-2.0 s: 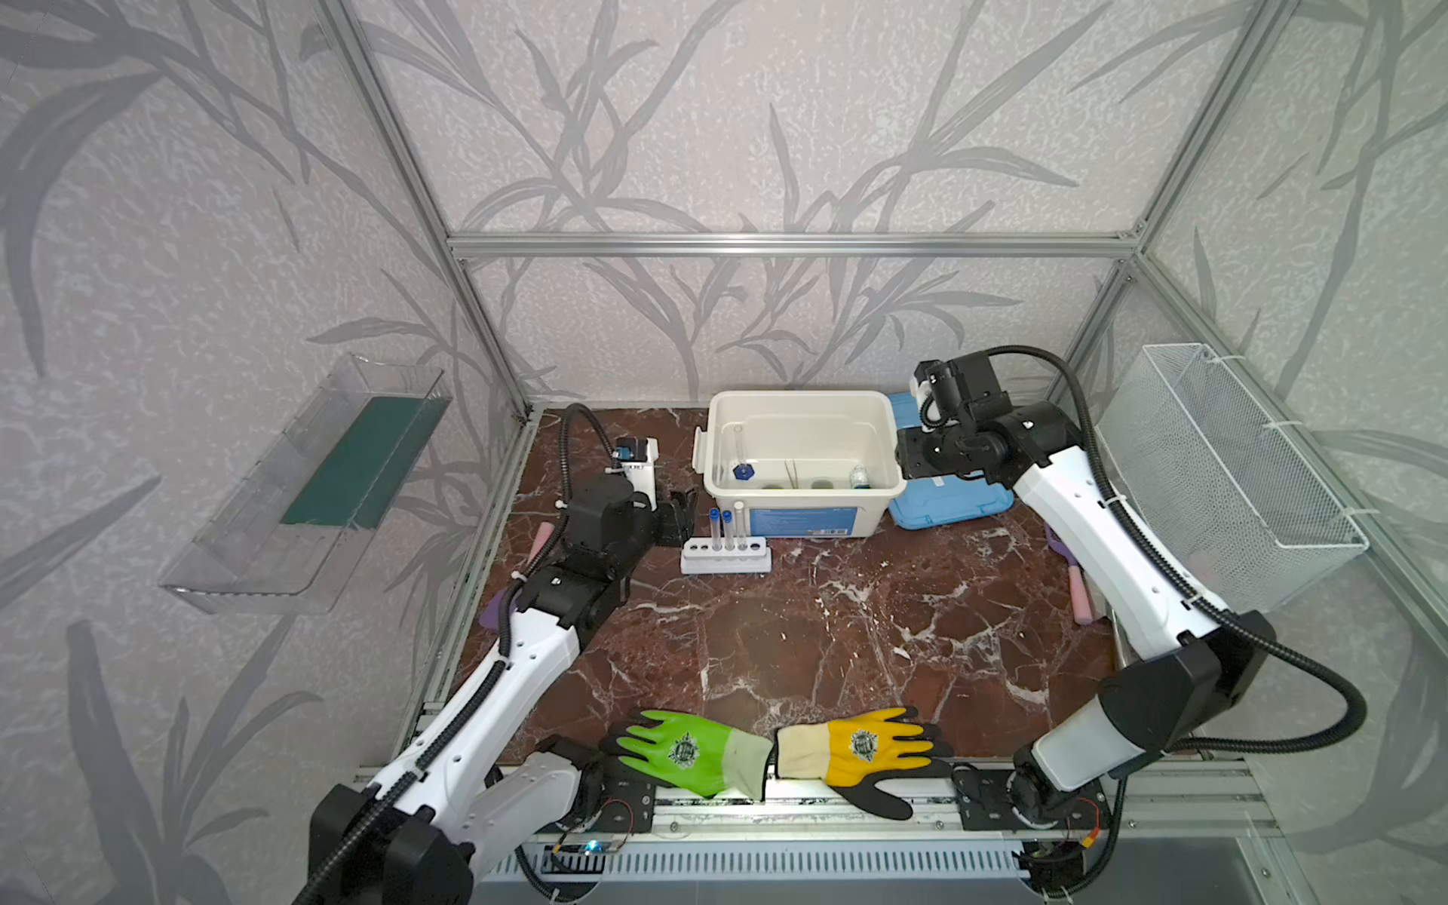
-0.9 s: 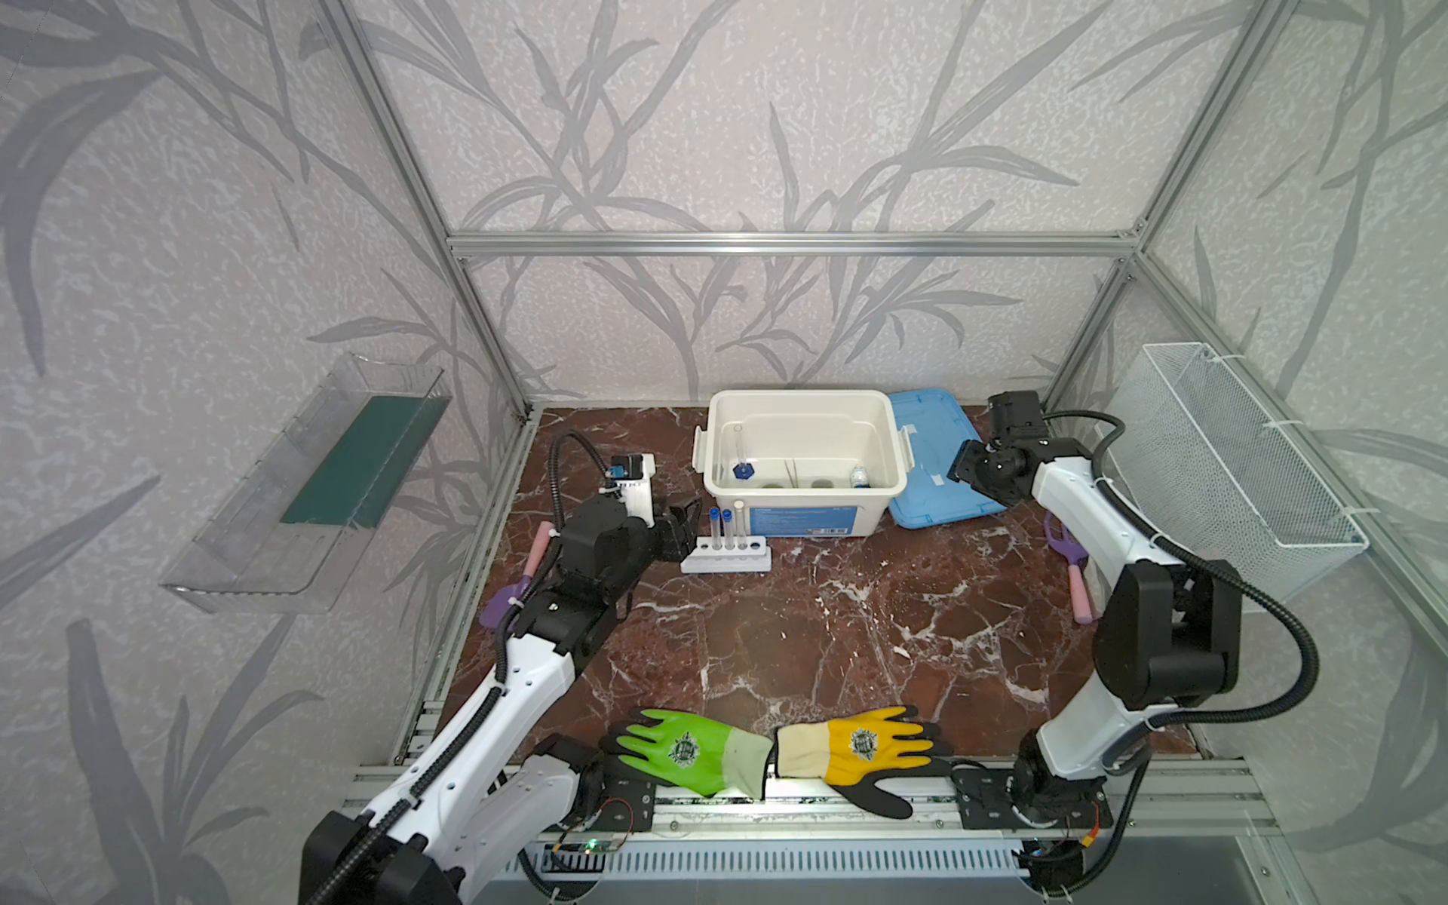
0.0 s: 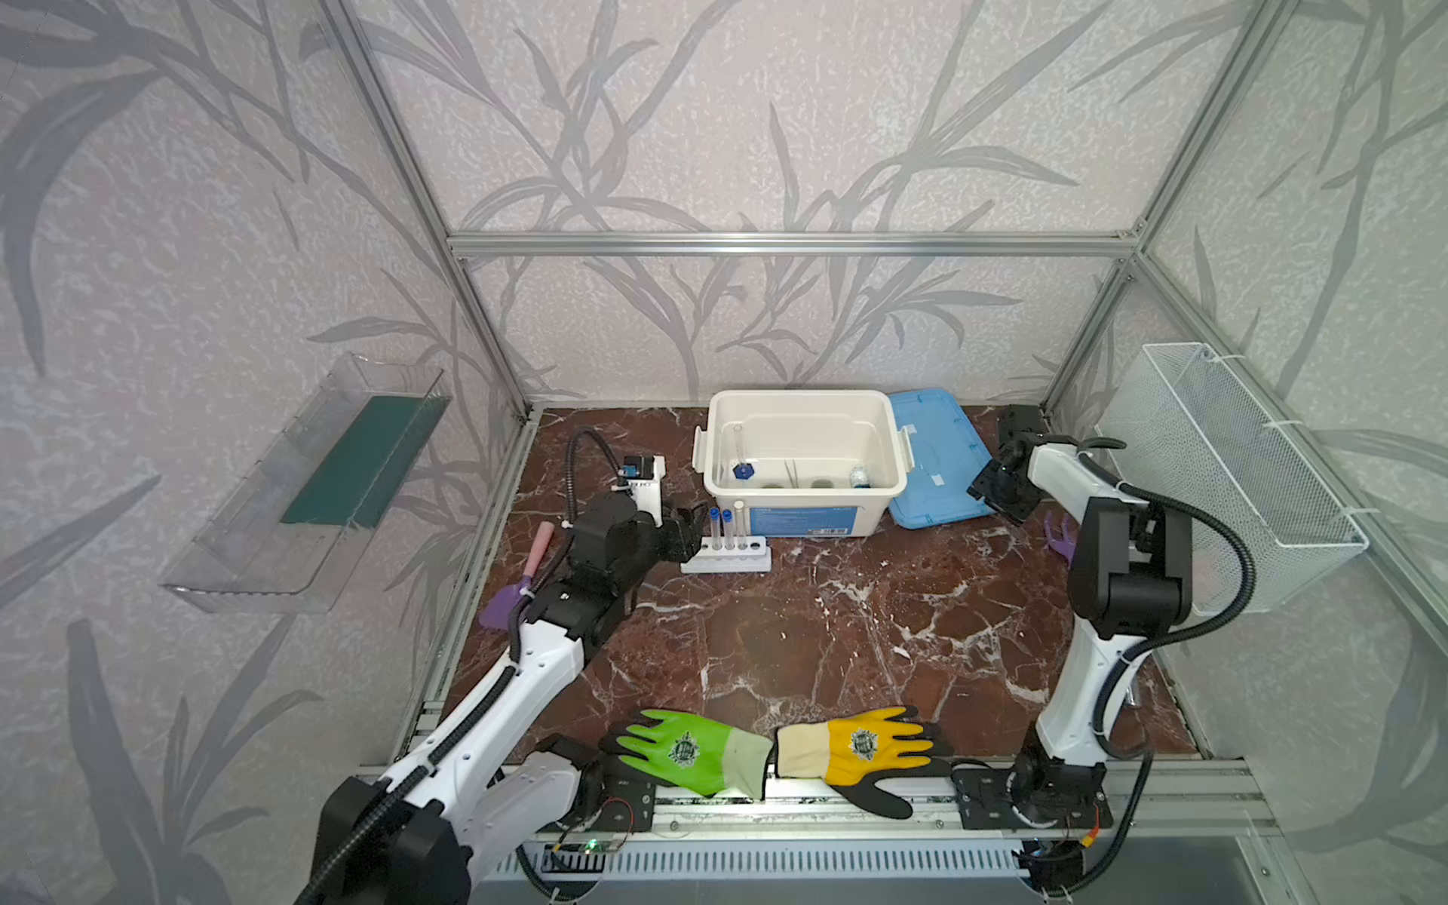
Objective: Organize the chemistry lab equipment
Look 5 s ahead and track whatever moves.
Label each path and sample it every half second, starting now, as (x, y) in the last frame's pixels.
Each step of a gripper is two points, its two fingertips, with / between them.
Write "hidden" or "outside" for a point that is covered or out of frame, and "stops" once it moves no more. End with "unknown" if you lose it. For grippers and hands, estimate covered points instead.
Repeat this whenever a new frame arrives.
blue plastic lid: (939, 459) (939, 459) (939, 459) (938, 460) (933, 462) (928, 464) (941, 441) (950, 433) (965, 422) (972, 436) (986, 422)
white plastic storage bin: (801, 462) (801, 462) (801, 462) (798, 463) (785, 468) (771, 473) (771, 473) (771, 473) (771, 473) (780, 469) (790, 466)
robot's left gripper: (675, 503)/(706, 505) (678, 506)/(709, 509) (678, 507)/(710, 510) (678, 507)/(710, 511) (679, 506)/(710, 510) (679, 504)/(711, 508) (678, 499)/(709, 502) (655, 482)/(685, 478) (663, 477)/(687, 469) (682, 468)/(702, 461) (694, 455)/(712, 449)
robot's right gripper: (981, 497)/(1009, 516) (991, 492)/(1013, 509) (992, 505)/(1009, 518) (994, 509)/(1003, 515) (998, 507)/(999, 508) (1010, 489)/(1012, 490) (1033, 457)/(1035, 458) (1051, 446)/(1052, 447) (1082, 428)/(1083, 429) (1079, 442)/(1081, 443) (1102, 421)/(1104, 422)

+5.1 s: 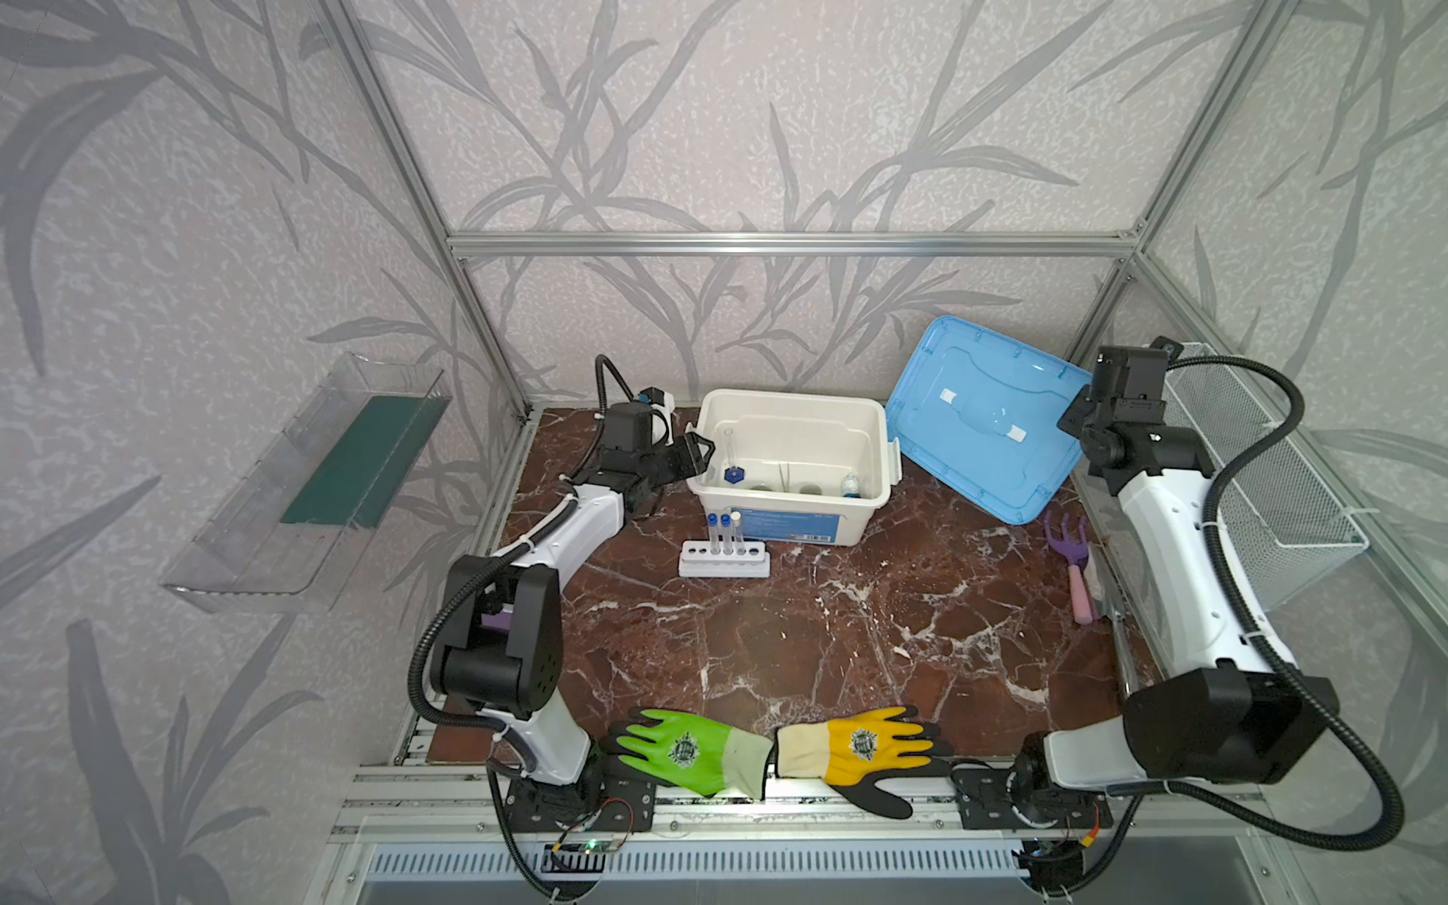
blue plastic lid: (989, 419) (991, 421) (1023, 405) (1050, 387) (996, 397) (975, 406) (960, 415) (952, 414) (924, 400) (874, 333) (844, 325)
robot's left gripper: (695, 452)/(714, 446) (691, 432)/(716, 428) (696, 431)/(721, 428) (727, 421)/(751, 421) (775, 412)/(793, 416) (830, 395)/(840, 398) (845, 392)/(847, 393) (842, 394)/(843, 394) (827, 385)/(828, 386) (789, 329)/(792, 332) (774, 325)/(777, 330)
robot's right gripper: (1108, 413)/(1110, 414) (1113, 395)/(1115, 396) (1163, 376)/(1165, 376) (1217, 366)/(1220, 366) (1153, 362)/(1156, 363) (1134, 362)/(1136, 363) (1106, 373)/(1108, 373) (1094, 374)/(1100, 375) (1060, 370)/(1107, 377) (997, 377)/(1037, 385) (945, 342)/(953, 374)

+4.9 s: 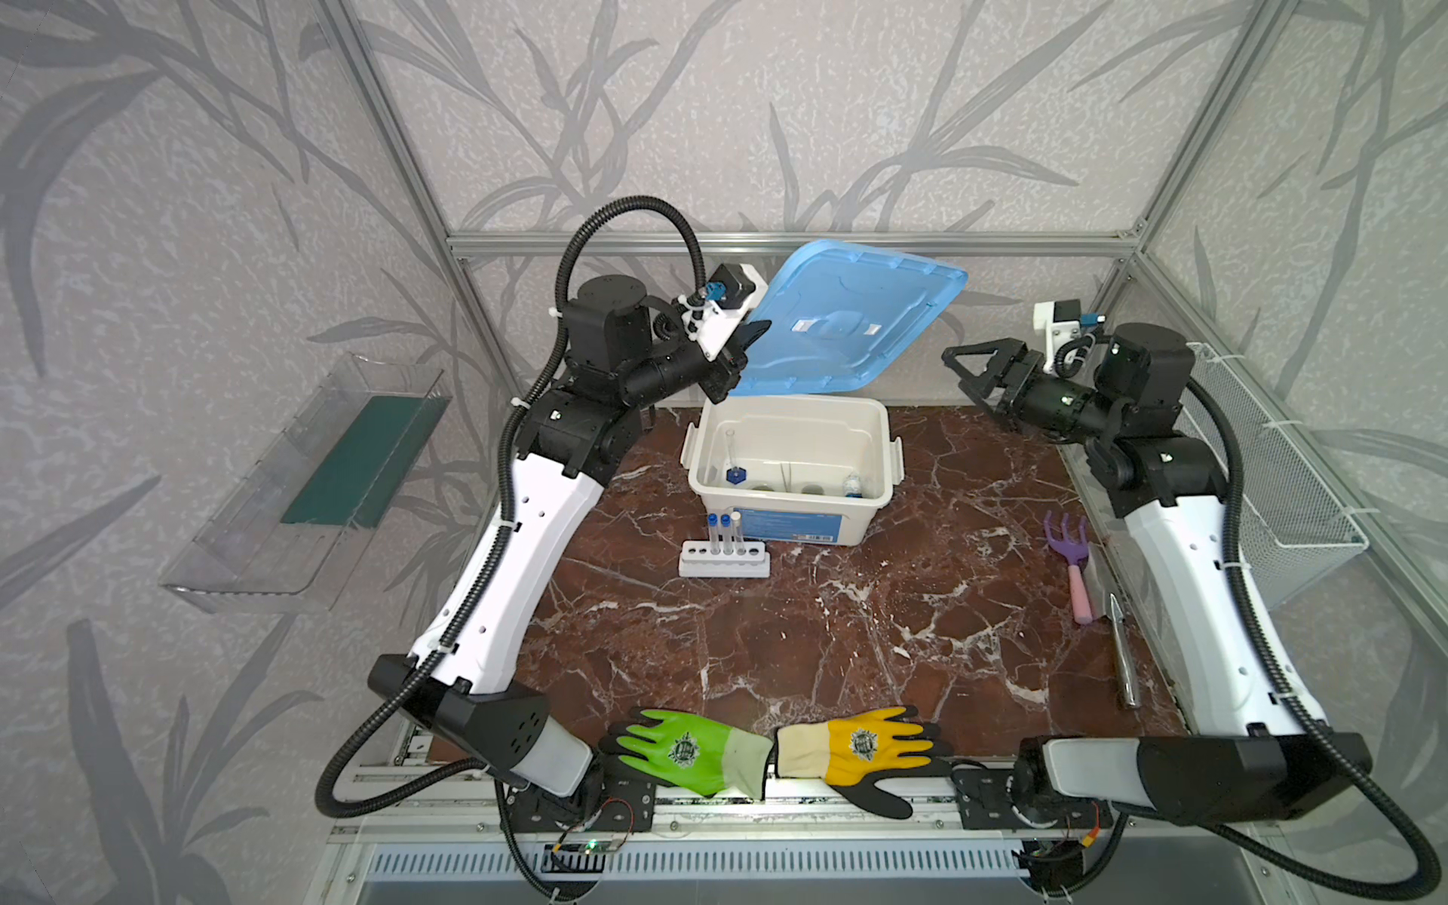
blue plastic lid: (842, 319) (853, 351) (861, 377) (856, 396) (849, 382) (855, 359) (879, 346) (896, 331) (877, 330) (864, 340) (853, 357)
robot's left gripper: (767, 319)/(771, 324) (793, 353)/(795, 359) (805, 382)/(807, 388) (814, 397)/(814, 403) (814, 409)/(814, 423) (825, 409)/(830, 452) (808, 395)/(836, 437) (703, 376)/(723, 367) (752, 399)/(758, 379) (766, 382)/(769, 365) (763, 377)/(764, 372)
robot's right gripper: (946, 353)/(960, 380) (935, 315)/(926, 355) (925, 322)/(914, 365) (897, 354)/(892, 387) (895, 363)/(892, 376) (900, 350)/(897, 358) (925, 334)/(923, 341) (924, 339)/(923, 345) (903, 339)/(903, 344) (890, 354)/(890, 360) (874, 373)/(873, 379)

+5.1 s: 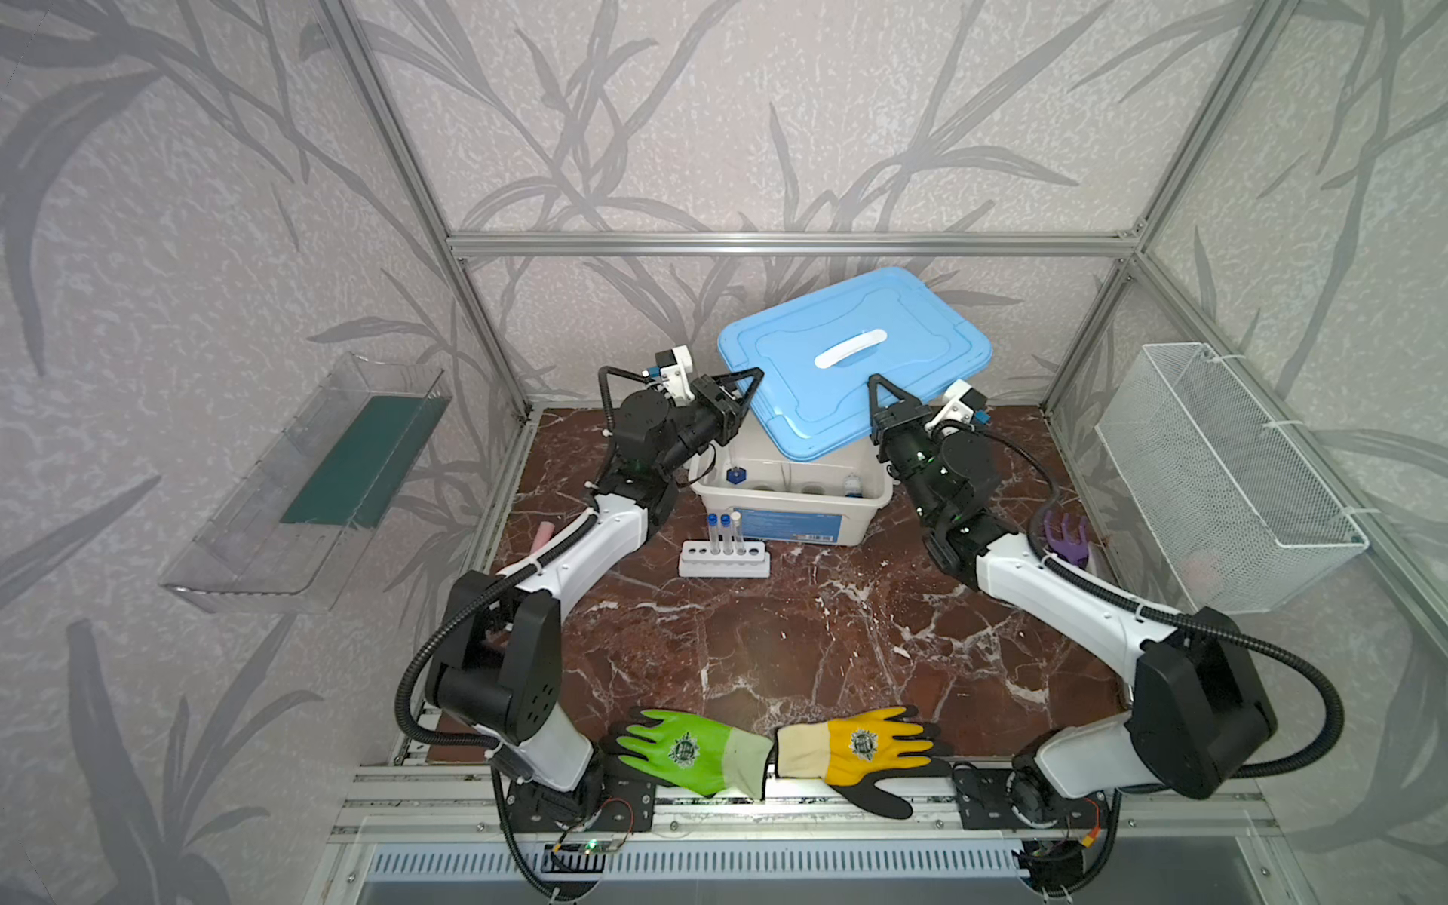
blue plastic lid: (851, 360) (830, 400) (806, 405) (805, 413) (800, 418) (797, 424) (798, 433) (795, 440) (793, 444) stops
robot's left gripper: (760, 376)/(761, 372) (742, 386)/(743, 383) (721, 392)/(721, 389) (721, 401)/(721, 398) (713, 405)/(713, 402) (715, 413)/(715, 411) (713, 431)/(715, 426) (708, 456)/(714, 445) (696, 456)/(710, 438) (681, 460)/(700, 440) (679, 448)/(699, 428)
robot's right gripper: (870, 378)/(870, 383) (846, 420)/(852, 438) (854, 423)/(865, 447) (881, 428)/(893, 452) (900, 424)/(910, 446) (897, 443)/(906, 462) (894, 444)/(903, 462) (880, 451)/(889, 468) (880, 449)/(888, 465) (875, 454)/(891, 473) (884, 471)/(914, 490)

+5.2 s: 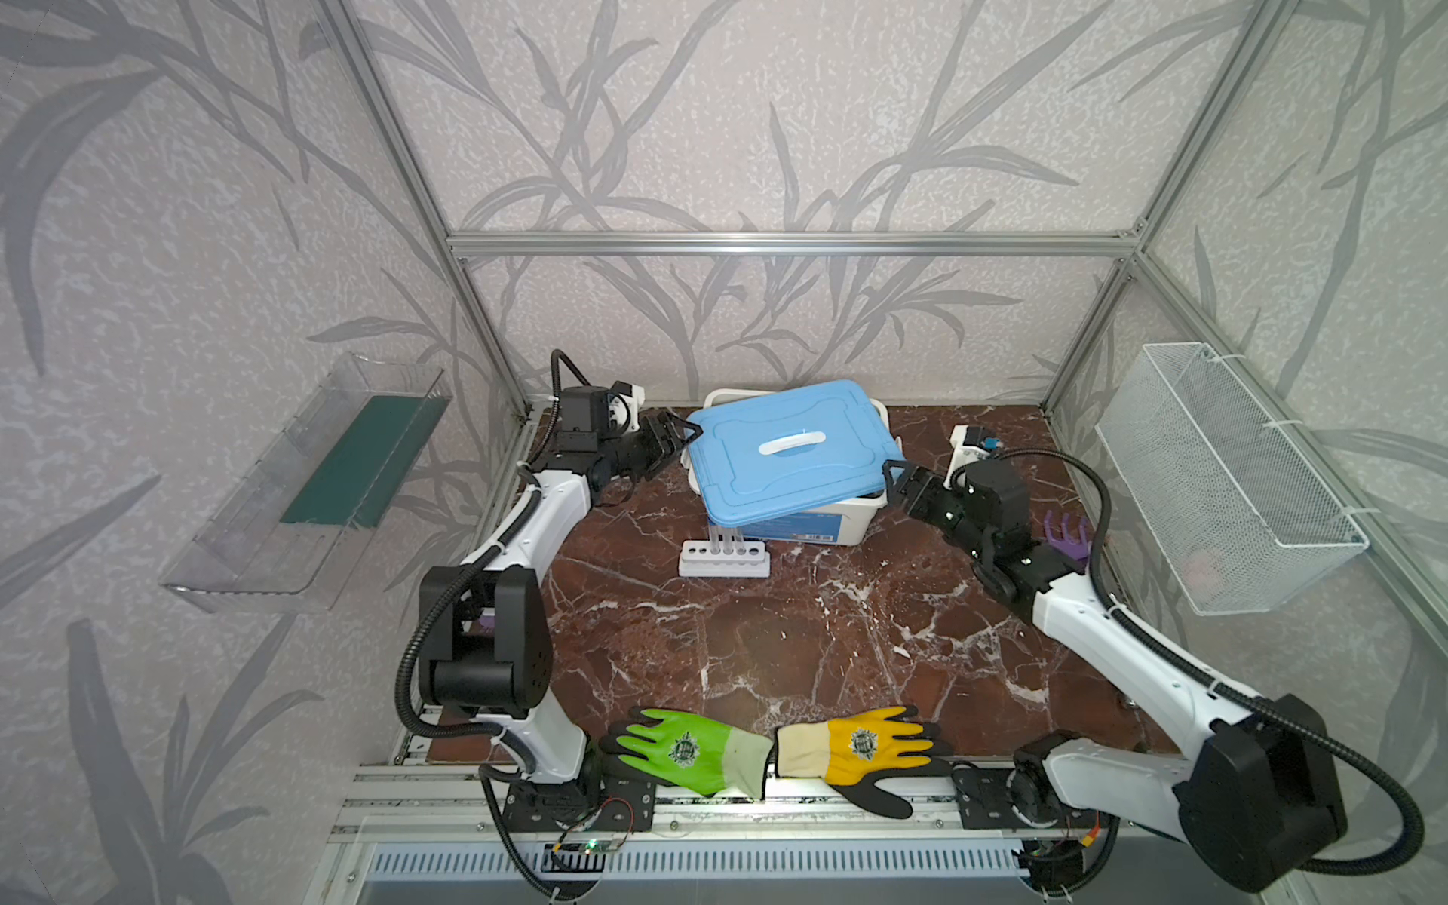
robot's left gripper: (679, 449)/(699, 430) (680, 449)/(700, 431) (690, 446)/(710, 428) (696, 435)/(716, 418) (698, 429)/(718, 412) (694, 421)/(714, 404) (695, 421)/(715, 404) (700, 409)/(719, 393) (700, 410)/(719, 394) (694, 414)/(717, 397) (697, 381)/(722, 370)
robot's right gripper: (886, 463)/(923, 477) (877, 441)/(921, 442) (872, 445)/(911, 444) (872, 448)/(904, 448) (875, 451)/(901, 453) (870, 456)/(894, 458) (870, 465)/(894, 467) (868, 471)/(891, 475) (867, 471)/(891, 475) (864, 468)/(892, 472) (866, 447)/(915, 455)

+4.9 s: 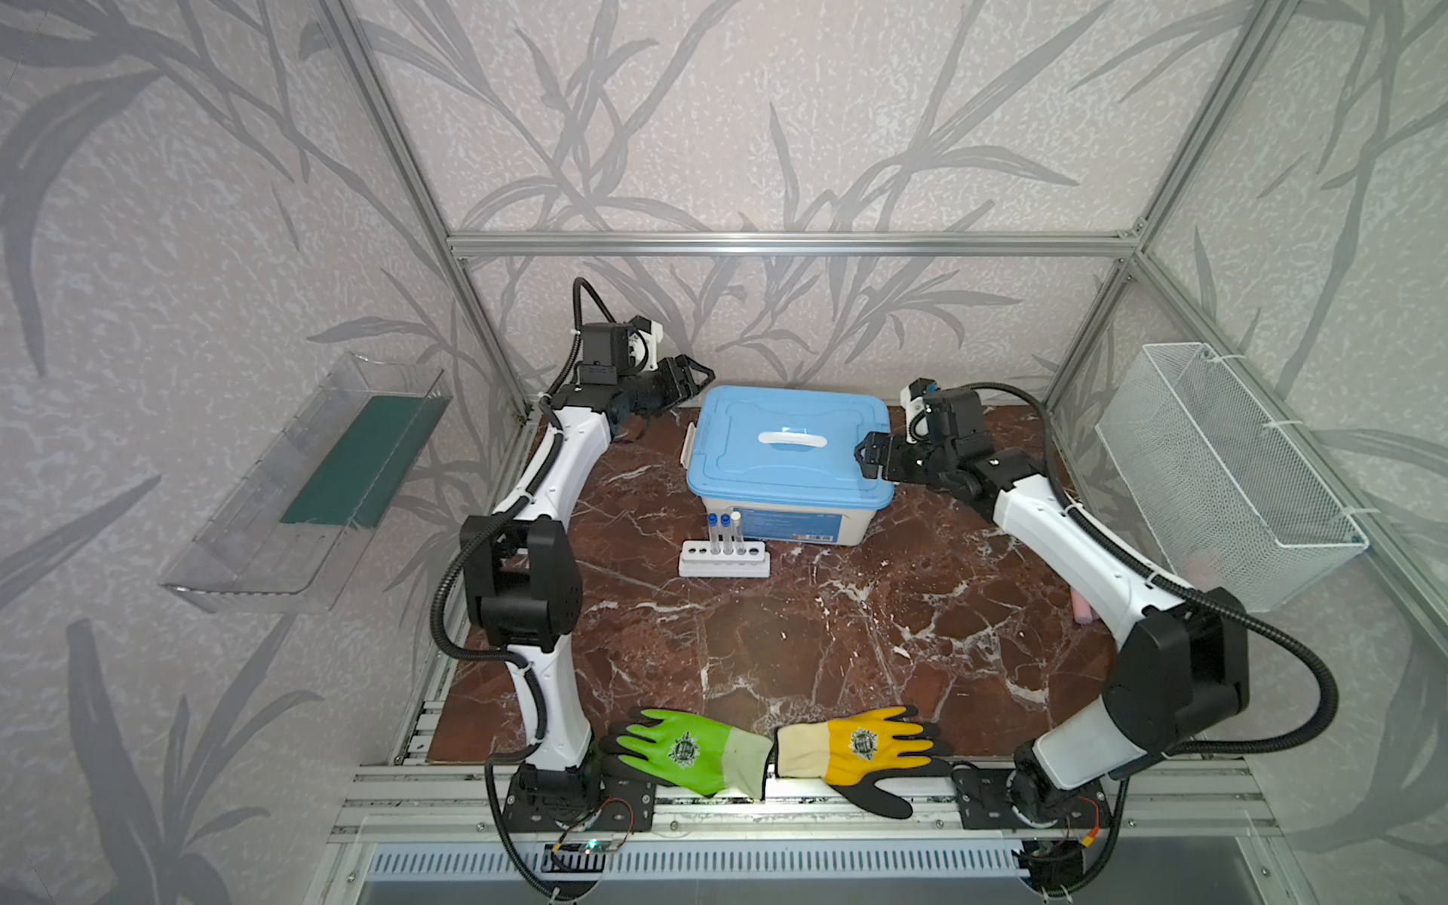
robot's left gripper: (691, 388)/(715, 374) (762, 411)/(792, 415) (782, 442)/(811, 449) (787, 445)/(814, 451) (791, 445)/(817, 451) (793, 445)/(819, 451) (795, 445)/(821, 452) (794, 445)/(820, 451) (777, 431)/(807, 436) (682, 413)/(711, 402) (657, 444)/(684, 424)
robot's right gripper: (858, 450)/(907, 455) (883, 453)/(924, 467) (870, 453)/(899, 473) (867, 450)/(888, 470) (871, 453)/(885, 468) (869, 450)/(883, 461) (867, 450)/(884, 457) (869, 451)/(888, 456) (867, 437)/(891, 441) (811, 440)/(842, 431) (777, 467)/(814, 447)

